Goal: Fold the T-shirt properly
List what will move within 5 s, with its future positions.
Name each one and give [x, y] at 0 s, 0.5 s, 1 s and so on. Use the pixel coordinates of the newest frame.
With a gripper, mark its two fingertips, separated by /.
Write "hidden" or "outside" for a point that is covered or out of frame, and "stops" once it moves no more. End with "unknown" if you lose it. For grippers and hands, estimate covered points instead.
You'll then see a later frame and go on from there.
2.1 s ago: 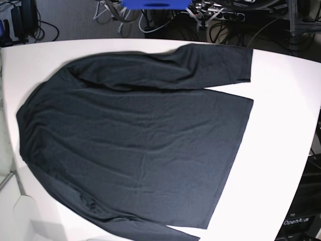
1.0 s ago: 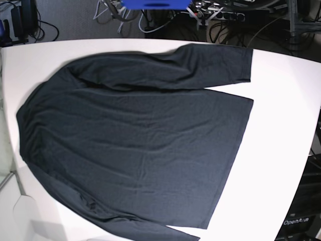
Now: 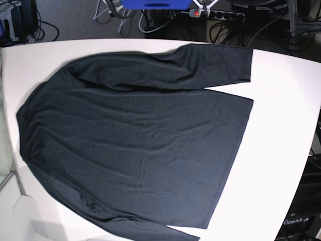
robot's left gripper: outside outside outside outside outside outside [221, 2]/[221, 2] [225, 23]/[225, 23] [228, 33]/[224, 33] [234, 40]/[230, 40] [238, 45]/[226, 43]
robot's right gripper: outside outside outside outside outside outside outside [89, 6]/[88, 6] [87, 9]/[86, 9] [89, 27]/[88, 27] [89, 26]/[88, 26]

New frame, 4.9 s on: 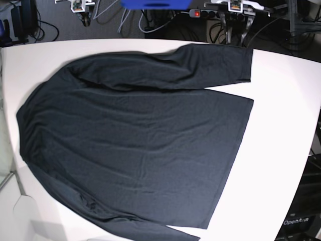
robot's left gripper: [238, 42]/[227, 40] [239, 51]/[228, 47] [239, 56]/[225, 48] [238, 57]/[226, 48] [238, 60]/[224, 51] [240, 63]/[226, 55] [243, 64]/[228, 56] stops
robot's right gripper: [90, 26]/[88, 26] [89, 32]/[88, 32] [86, 39]/[85, 39] [80, 45]/[79, 45] [76, 42]/[75, 43] [76, 46]/[75, 46] [78, 65]/[76, 65] [62, 75]/[51, 72] [74, 80]/[65, 76] [67, 77]/[60, 72] [70, 82]/[63, 75]

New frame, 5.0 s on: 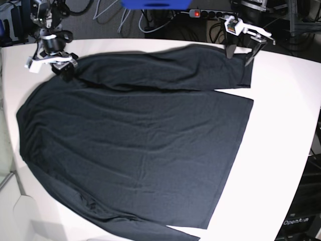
dark grey long-sleeved T-shirt: [135, 139] [135, 139] [132, 137] [128, 135] stops
robot's left gripper: [242, 62]/[228, 55] [242, 62]/[228, 55] [237, 58]/[232, 55] [237, 55]/[231, 52] [237, 55]/[223, 48] [238, 63]/[224, 56] [241, 56]/[226, 54] [238, 58]/[224, 59] [231, 58]/[219, 60] [224, 64]/[220, 64] [216, 56]/[216, 56]
robot's right gripper: [70, 82]/[63, 75] [73, 82]/[69, 79] [57, 77]/[57, 76] [58, 73]/[57, 72] stops

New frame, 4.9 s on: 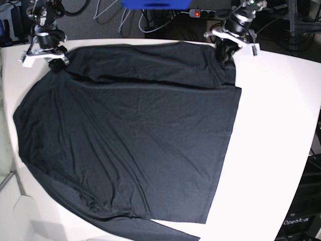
dark grey long-sleeved T-shirt: [127, 135] [126, 132] [124, 129] [123, 128] [121, 136] [119, 140] stops
robot's left gripper: [219, 59]/[217, 59] [225, 48]/[225, 48] [236, 44]/[236, 44] [248, 40]/[248, 40] [256, 71]/[255, 71] [246, 109]/[246, 109] [240, 112]/[239, 112] [236, 110]/[235, 110] [239, 112]/[233, 112] [232, 109]/[226, 109] [232, 106]/[226, 106]
robot's right gripper: [59, 73]/[59, 72] [60, 67]/[59, 67] [54, 55]/[53, 54] [57, 52]/[56, 51] [54, 74]/[54, 73] [54, 92]/[53, 91] [56, 92]/[56, 91] [55, 95]/[54, 94] [52, 95]/[51, 93] [51, 94]/[51, 93] [48, 98]/[47, 96]

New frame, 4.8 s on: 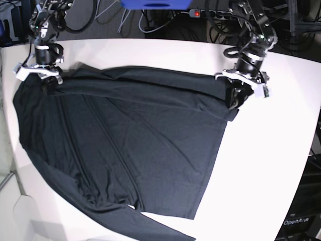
dark grey long-sleeved T-shirt: [119, 140] [118, 140] [118, 140] [118, 140] [118, 140] [118, 140] [118, 140] [119, 140] [121, 138] [123, 135] [124, 134]
robot's left gripper: [232, 106]/[226, 106] [232, 106]/[226, 106] [225, 97]/[219, 97] [225, 81]/[219, 80] [230, 73]/[225, 73] [231, 80]/[227, 81] [228, 87]/[224, 89] [225, 85]/[224, 85] [232, 74]/[231, 74] [233, 75]/[232, 75] [238, 73]/[237, 73]
robot's right gripper: [50, 96]/[49, 95] [51, 94]/[47, 89] [38, 89]/[34, 83] [41, 80]/[38, 74] [42, 78]/[39, 72] [42, 78]/[39, 72] [42, 78]/[39, 72] [42, 76]/[38, 70] [45, 74]/[41, 67] [44, 85]/[41, 77] [45, 83]/[44, 82]

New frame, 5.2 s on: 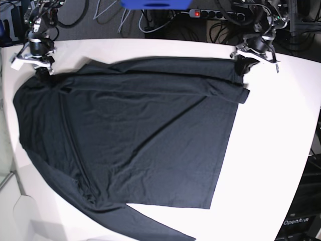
dark grey long-sleeved T-shirt: [124, 134] [123, 129] [123, 130] [123, 131] [121, 136] [118, 145] stops
robot's left gripper: [239, 73]/[238, 73] [247, 69]/[246, 70] [252, 61]/[251, 61] [252, 69]/[251, 69] [255, 93]/[255, 93] [252, 109]/[252, 109] [255, 123]/[254, 124] [256, 134]/[256, 134] [251, 141]/[250, 142] [248, 140]/[247, 141] [253, 134]/[249, 138]
robot's right gripper: [45, 81]/[44, 80] [39, 65]/[39, 64] [37, 55]/[36, 54] [35, 62]/[34, 61] [34, 77]/[33, 77] [32, 94]/[31, 93] [33, 101]/[32, 100] [35, 107]/[35, 107] [38, 109]/[38, 109] [38, 110]/[37, 109] [38, 109]/[36, 104]

